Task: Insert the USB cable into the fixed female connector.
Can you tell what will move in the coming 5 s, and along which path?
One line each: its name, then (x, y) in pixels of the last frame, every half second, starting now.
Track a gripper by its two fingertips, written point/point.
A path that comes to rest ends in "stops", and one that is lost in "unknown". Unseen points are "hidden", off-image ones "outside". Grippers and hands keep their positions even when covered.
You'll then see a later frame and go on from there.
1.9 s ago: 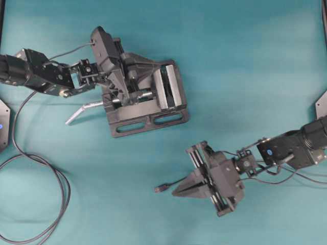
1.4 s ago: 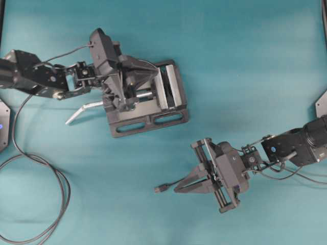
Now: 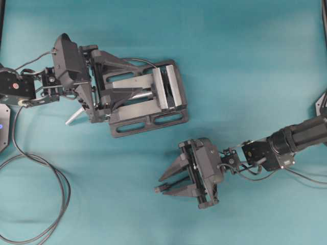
black USB cable plug: (161, 188) (162, 188) (165, 189) (168, 190) (172, 190) (171, 177) (171, 164) (171, 153) (172, 140) (178, 130) (178, 125)
robot's left gripper: (135, 65)/(142, 94) (135, 65)/(142, 94) (135, 66)/(142, 94) (135, 67)/(142, 95) (137, 73)/(142, 102) (122, 78)/(126, 109) (101, 81)/(105, 112) (77, 82)/(79, 113) (63, 83)/(64, 114) (57, 83)/(60, 113) (56, 82)/(60, 112)
robot's right gripper: (165, 197)/(159, 178) (167, 198)/(162, 181) (167, 195)/(163, 185) (169, 196)/(166, 187) (176, 197)/(172, 188) (176, 184)/(173, 175) (173, 168)/(172, 159) (171, 157)/(173, 147) (165, 145)/(170, 138) (177, 130)/(185, 125) (176, 128)/(184, 124)

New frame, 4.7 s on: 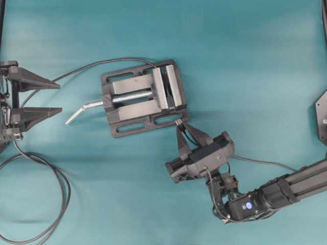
black USB cable plug: (180, 126) (177, 125) (174, 121) (175, 119) (174, 117) (174, 115) (174, 114) (173, 113) (173, 111) stops
robot's right gripper: (177, 128)/(185, 124) (175, 128)/(184, 125) (171, 123)/(180, 120) (172, 122)/(181, 119) (171, 119)/(180, 116) (172, 116)/(181, 113) (171, 116)/(180, 113) (171, 115)/(180, 112) (167, 112)/(176, 110) (169, 108)/(178, 106) (166, 107)/(175, 105)

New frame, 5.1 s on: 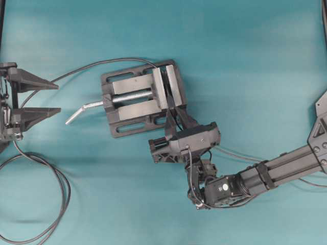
robot's right gripper: (166, 107)/(175, 105) (166, 106)/(175, 104) (167, 106)/(175, 103) (166, 105)/(175, 103) (166, 106)/(175, 103) (171, 102)/(180, 99) (169, 103)/(178, 101) (165, 105)/(183, 101) (164, 112)/(185, 106) (164, 132)/(185, 123) (177, 128)/(198, 119)

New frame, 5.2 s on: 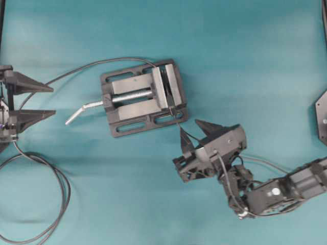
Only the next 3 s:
robot's left gripper: (50, 87)/(53, 115) (50, 86)/(53, 115) (49, 87)/(53, 116) (50, 96)/(51, 126) (51, 111)/(47, 141) stops
robot's right gripper: (180, 128)/(201, 118) (195, 130)/(211, 113) (217, 110)/(227, 89) (234, 101)/(240, 78) (245, 102)/(248, 78) (267, 106)/(270, 80) (272, 121)/(271, 95)

